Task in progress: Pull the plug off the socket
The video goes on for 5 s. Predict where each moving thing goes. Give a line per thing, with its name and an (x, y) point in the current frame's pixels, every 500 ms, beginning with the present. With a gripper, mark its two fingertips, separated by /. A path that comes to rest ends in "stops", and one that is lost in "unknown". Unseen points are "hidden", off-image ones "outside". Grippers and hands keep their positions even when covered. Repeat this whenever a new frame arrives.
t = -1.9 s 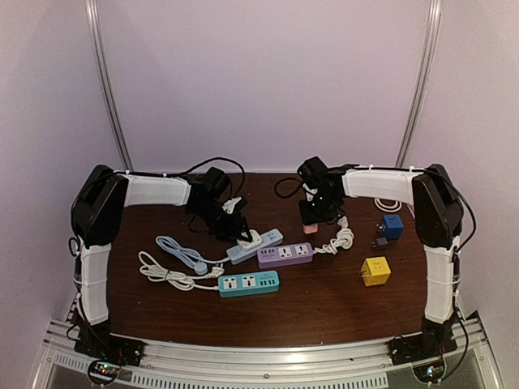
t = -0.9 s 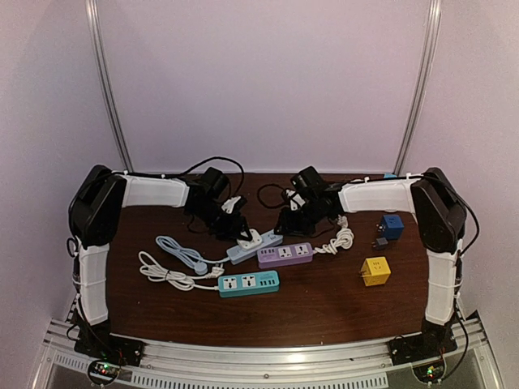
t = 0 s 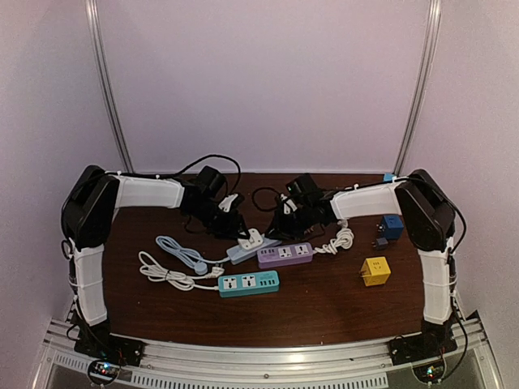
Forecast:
white plug adapter: (251, 239) (251, 239) (252, 238) (252, 238) (253, 237) (249, 238) (249, 238) (251, 236) (251, 236) (253, 231) (243, 221)
robot's left gripper: (239, 238)/(249, 237) (242, 236)/(249, 234) (247, 236)/(254, 235) (248, 235)/(254, 235) (250, 234)/(255, 235) (245, 234)/(249, 235) (245, 232)/(249, 233) (247, 230)/(251, 232) (248, 230)/(252, 232) (248, 228)/(252, 229) (247, 215)/(251, 216)

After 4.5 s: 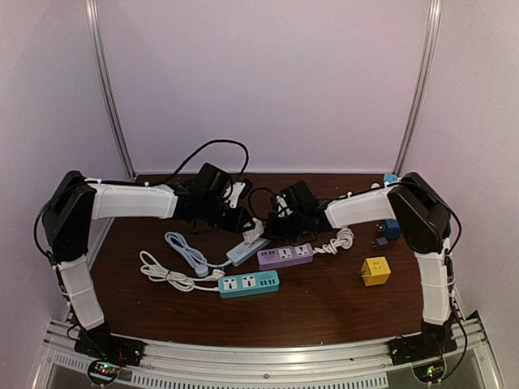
white plug adapter: (253, 231) (242, 220) (237, 216) (235, 220) (229, 222) (222, 222) (221, 227) stops
robot's left gripper: (250, 225)/(254, 226) (245, 215)/(249, 215) (229, 208)/(233, 207) (232, 216)/(236, 215) (224, 217)/(228, 216) (217, 218)/(221, 218) (208, 220)/(222, 218) (195, 198)/(218, 195) (198, 209)/(218, 206) (201, 217)/(219, 214) (201, 219)/(219, 216)
robot's right gripper: (263, 236)/(263, 236) (265, 234)/(265, 234) (273, 220)/(275, 221) (300, 186)/(306, 187) (310, 179)/(317, 180) (309, 183)/(319, 185) (309, 186)/(327, 188) (336, 184)/(361, 190) (369, 186)/(388, 194) (371, 183)/(383, 190) (373, 192)/(384, 198)

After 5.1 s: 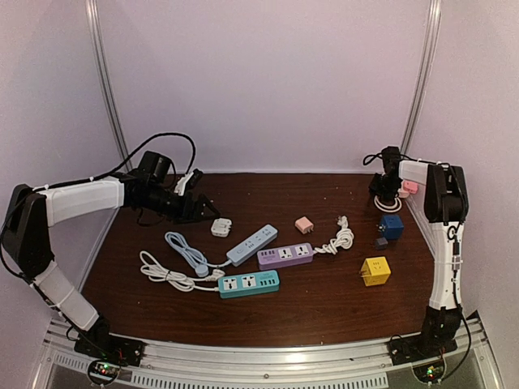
purple power strip: (285, 256) (285, 256) (285, 257) (284, 263) (282, 270) stops
round pink socket: (399, 190) (376, 197) (339, 211) (327, 225) (327, 232) stops
bright pink plug adapter: (410, 186) (387, 194) (356, 200) hidden (340, 224) (340, 224) (340, 224) (338, 222) stops
sky blue plug adapter: hidden (375, 184) hidden (316, 215) (314, 227) stops
robot's left gripper: (201, 219)/(219, 216) (201, 220)/(219, 216) (203, 218)/(222, 212) (221, 220)/(242, 215) (250, 225)/(272, 220) (286, 215)/(306, 213) (292, 223)/(312, 225) (294, 222)/(313, 226) stops
robot's right gripper: (372, 193)/(380, 198) (345, 200)/(348, 201) (316, 226)/(319, 226) (309, 262)/(313, 262) (314, 224)/(331, 227) (341, 215)/(354, 223) (336, 223)/(348, 231) (337, 222)/(346, 228) (339, 221)/(345, 225) (336, 222)/(341, 225) (333, 223)/(336, 226)

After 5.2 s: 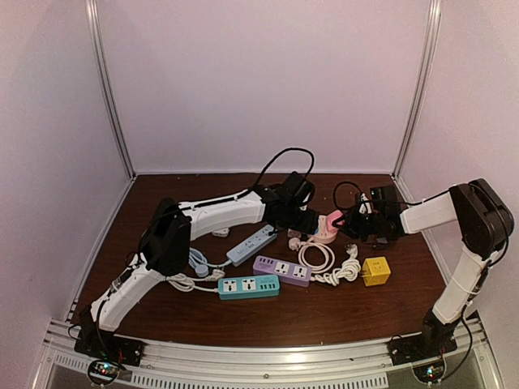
bright pink plug adapter: (335, 220) (335, 222) (337, 224) (337, 224) (336, 223) (335, 221) (334, 220) (334, 218) (344, 209) (354, 201) (369, 214)
robot's left gripper: (298, 223)/(317, 227) (297, 222)/(316, 227) (300, 225)/(313, 228) (301, 228)/(315, 229) (301, 228)/(313, 228) (300, 227)/(312, 227) (299, 226)/(311, 227) (299, 226)/(312, 226) (304, 231)/(317, 231) (297, 221)/(316, 223) (289, 209)/(309, 210)
robot's right gripper: (333, 224)/(336, 226) (333, 224)/(335, 227) (334, 228)/(337, 230) (335, 228)/(337, 231) (334, 226)/(336, 229) (332, 223)/(334, 227) (332, 222)/(333, 225) (331, 220)/(333, 224) (327, 213)/(329, 216) (348, 201)/(352, 203) (369, 215)/(374, 215)

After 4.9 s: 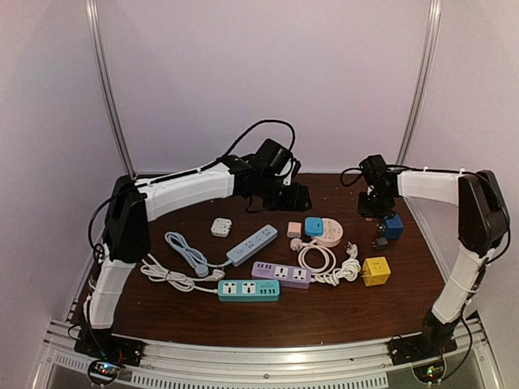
bright pink plug adapter: (368, 212) (371, 220) (368, 223) (364, 224) stops
robot's left gripper: (291, 207)/(311, 207) (292, 223)/(311, 222) (301, 226)/(318, 221) (301, 234)/(319, 228) (307, 234)/(322, 226) (311, 230)/(320, 225) (314, 228)/(321, 224) stops
robot's right gripper: (367, 213)/(371, 213) (370, 221)/(375, 220) (361, 222)/(373, 221) (348, 220)/(362, 220) (338, 227)/(352, 229) (333, 225)/(339, 227) (330, 226)/(333, 227) (328, 227)/(330, 228) stops

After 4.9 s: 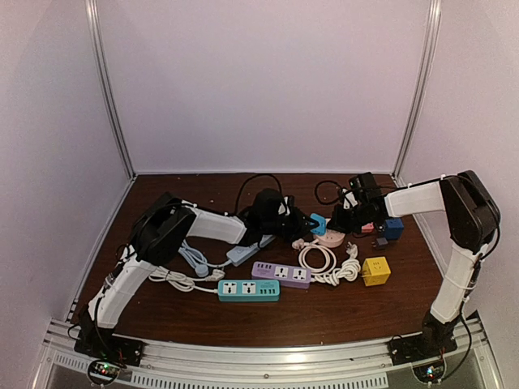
sky blue plug adapter: (318, 224) (317, 224) (318, 219) (322, 209) (300, 204) (251, 199) (196, 205) (192, 212) (191, 215) (192, 216) (195, 218)
robot's left gripper: (316, 227)/(318, 224) (316, 227)/(318, 224) (316, 222)/(318, 219) (319, 212)/(321, 209) (305, 213)/(307, 211) (244, 193)/(248, 192) (191, 202)/(196, 203) (189, 208)/(193, 210) (189, 212)/(193, 214) (187, 212)/(197, 216) (189, 211)/(203, 216)
robot's right gripper: (328, 227)/(329, 227) (327, 227)/(328, 227) (325, 226)/(326, 227) (325, 226)/(326, 227) (323, 209)/(326, 210) (312, 195)/(332, 203) (319, 186)/(343, 194) (325, 180)/(349, 189) (327, 180)/(352, 189) stops

